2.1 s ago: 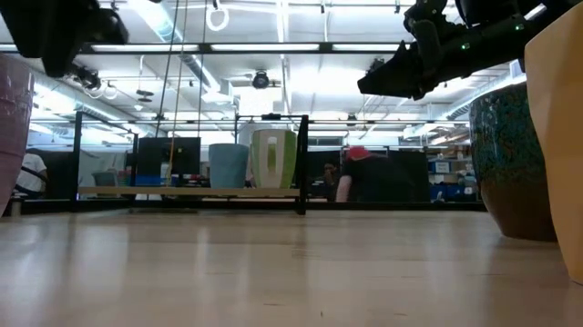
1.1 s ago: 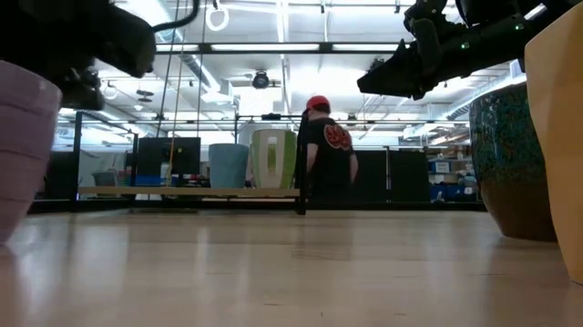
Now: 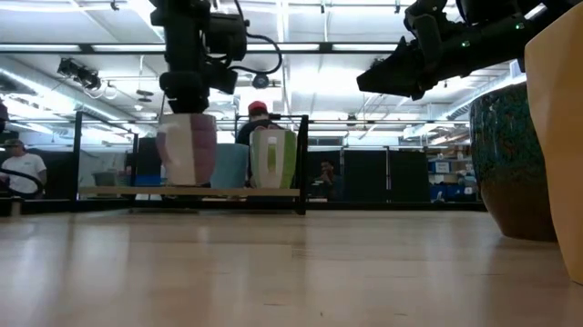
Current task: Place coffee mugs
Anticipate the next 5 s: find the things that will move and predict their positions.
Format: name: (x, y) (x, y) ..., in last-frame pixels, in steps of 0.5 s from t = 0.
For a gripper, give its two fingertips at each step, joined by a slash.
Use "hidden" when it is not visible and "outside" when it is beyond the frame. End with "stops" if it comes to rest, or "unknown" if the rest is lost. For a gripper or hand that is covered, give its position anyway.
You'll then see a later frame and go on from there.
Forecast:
purple and white mug: (187, 150) (212, 138) (214, 155) (216, 157) (218, 158) (220, 158) stops
robot's left gripper: (195, 144)/(194, 144) (216, 135)/(216, 135) (218, 150)/(218, 150) (220, 151)/(220, 151) (222, 152)/(223, 152) (224, 152)/(224, 152) (221, 146)/(222, 146) (228, 114)/(227, 114) (252, 77)/(246, 70) (307, 66)/(298, 62) (382, 38)/(370, 51)
robot's right gripper: (356, 82)/(359, 87) (356, 81)/(359, 87) (356, 80)/(358, 85) (356, 80)/(358, 85) (356, 80)/(358, 85) (356, 80)/(358, 86) (356, 80)/(358, 86) (356, 80)/(358, 86) (364, 96)/(364, 101) (412, 80)/(410, 87) (491, 60)/(488, 77)

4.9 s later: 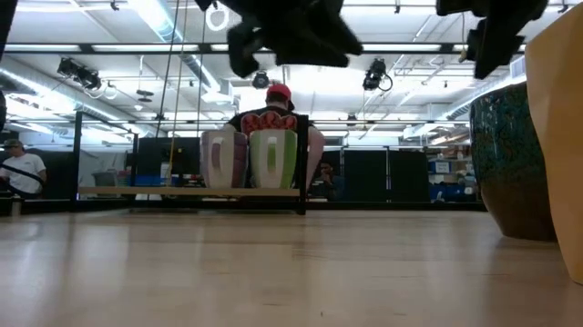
speckled green and brown mug: (534, 160) (534, 160) (534, 160) (534, 160) (528, 158) (519, 154) (463, 143) (407, 132) (332, 122) (198, 87) (140, 89)
robot's left gripper: (364, 49)/(351, 60) (434, 10)/(423, 24) (472, 53)/(459, 66) (484, 75)/(465, 92) (495, 92)/(465, 120) (490, 133)/(462, 157) (457, 167)/(450, 172) (405, 148)/(400, 152) (304, 109)/(300, 109) (181, 56)/(177, 52) (128, 70)/(127, 68)
robot's right gripper: (481, 65)/(476, 80) (547, 64)/(545, 80) (521, 69)/(524, 83) (511, 67)/(514, 82) (505, 67)/(508, 81) (503, 66)/(506, 80) (503, 66)/(506, 80) (486, 73)/(486, 84) (442, 79)/(445, 82) (441, 78)/(443, 80) (439, 75)/(440, 77)

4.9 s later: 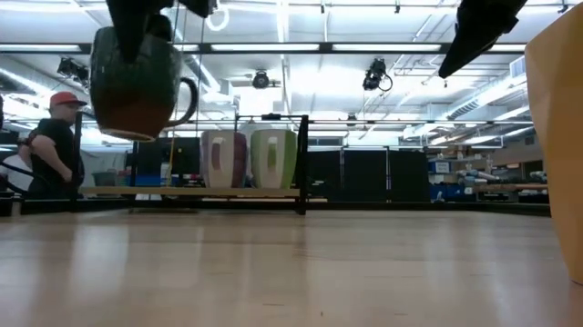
speckled green and brown mug: (138, 84) (151, 109) (163, 130) (173, 146) (182, 162) (182, 162) (173, 161) (180, 144) (181, 149) (182, 153) (186, 153)
robot's left gripper: (132, 66)/(131, 63) (146, 97)/(147, 96) (172, 121)/(173, 120) (181, 149)/(182, 149) (189, 153)/(190, 153) (190, 153)/(191, 152) (177, 153)/(178, 153) (185, 133)/(186, 132) (181, 143)/(182, 143) (190, 144)/(191, 143) (192, 143)/(193, 143)
robot's right gripper: (440, 76)/(441, 78) (438, 74)/(439, 77) (423, 66)/(424, 67) (390, 76)/(391, 78) (381, 82)/(382, 85) (378, 82)/(380, 84) (377, 79)/(378, 82) (376, 78)/(377, 82) (389, 60)/(390, 65) (397, 68)/(398, 73) (397, 68)/(398, 73)

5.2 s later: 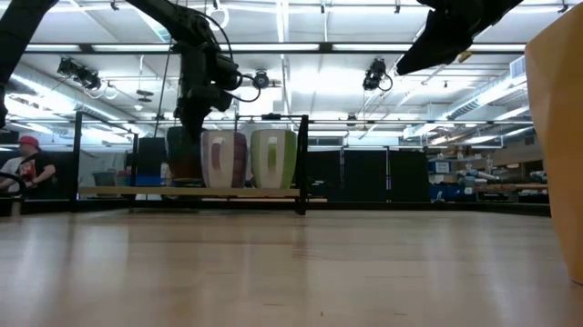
robot's left gripper: (194, 144)/(195, 143) (191, 153)/(192, 153) (192, 153)/(193, 153) (191, 153)/(192, 152) (189, 153)/(191, 152) (187, 142)/(189, 141) (191, 136)/(194, 134) (188, 127)/(190, 125) (218, 86)/(216, 78) (277, 56)/(274, 49) (283, 67)/(281, 60)
robot's right gripper: (397, 69)/(398, 73) (396, 66)/(396, 71) (395, 65)/(396, 70) (395, 65)/(396, 70) (395, 65)/(396, 70) (395, 65)/(396, 70) (394, 64)/(395, 69) (394, 62)/(394, 68) (394, 73)/(394, 77) (404, 101)/(403, 104) (429, 105)/(427, 108)

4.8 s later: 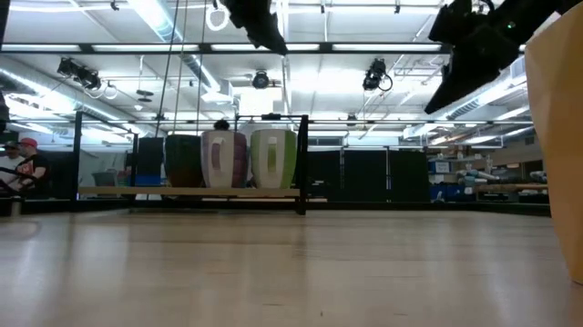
teal mug with white handle: hidden hidden hidden hidden hidden hidden (485, 167) (481, 168) (475, 169) stops
robot's left gripper: (286, 53)/(284, 46) (279, 82)/(275, 75) (264, 93)/(259, 85) (239, 93)/(231, 84) (242, 92)/(234, 82) (245, 91)/(238, 81) (269, 87)/(263, 81) (281, 88)/(277, 85) (321, 85)/(319, 82) (369, 82)/(372, 74) (362, 86)/(364, 79)
robot's right gripper: (427, 110)/(425, 112) (459, 115)/(453, 118) (569, 87)/(542, 95) outside outside (567, 135)/(565, 135) (476, 144)/(476, 145) (459, 135)/(459, 136) (461, 134)/(461, 136) (466, 130)/(466, 133) (458, 91)/(458, 94)

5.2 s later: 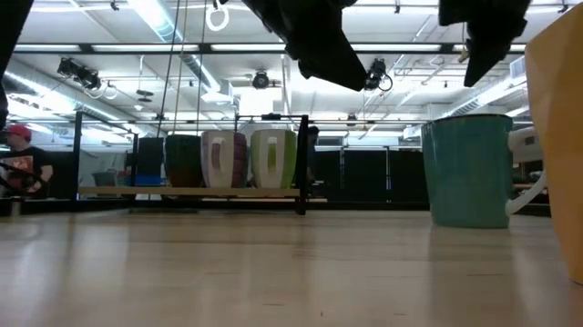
teal mug with white handle: (473, 170) (473, 170) (473, 170) (473, 170) (473, 170) (468, 167) (463, 164) (436, 164) (395, 166) (344, 156) (311, 138)
robot's left gripper: (363, 87)/(366, 78) (382, 87)/(390, 78) (411, 91)/(423, 80) (421, 119)/(438, 106) (424, 126)/(444, 111) (428, 144)/(448, 131) (433, 141)/(439, 137) (423, 136)/(424, 134) (396, 130)/(397, 129) (338, 111)/(339, 110) (320, 104)/(321, 103)
robot's right gripper: (466, 84)/(467, 87) (447, 72)/(450, 73) (454, 73)/(455, 74) (463, 63)/(463, 63) (462, 58)/(462, 58) (462, 60)/(462, 60) (462, 62)/(462, 62) stops

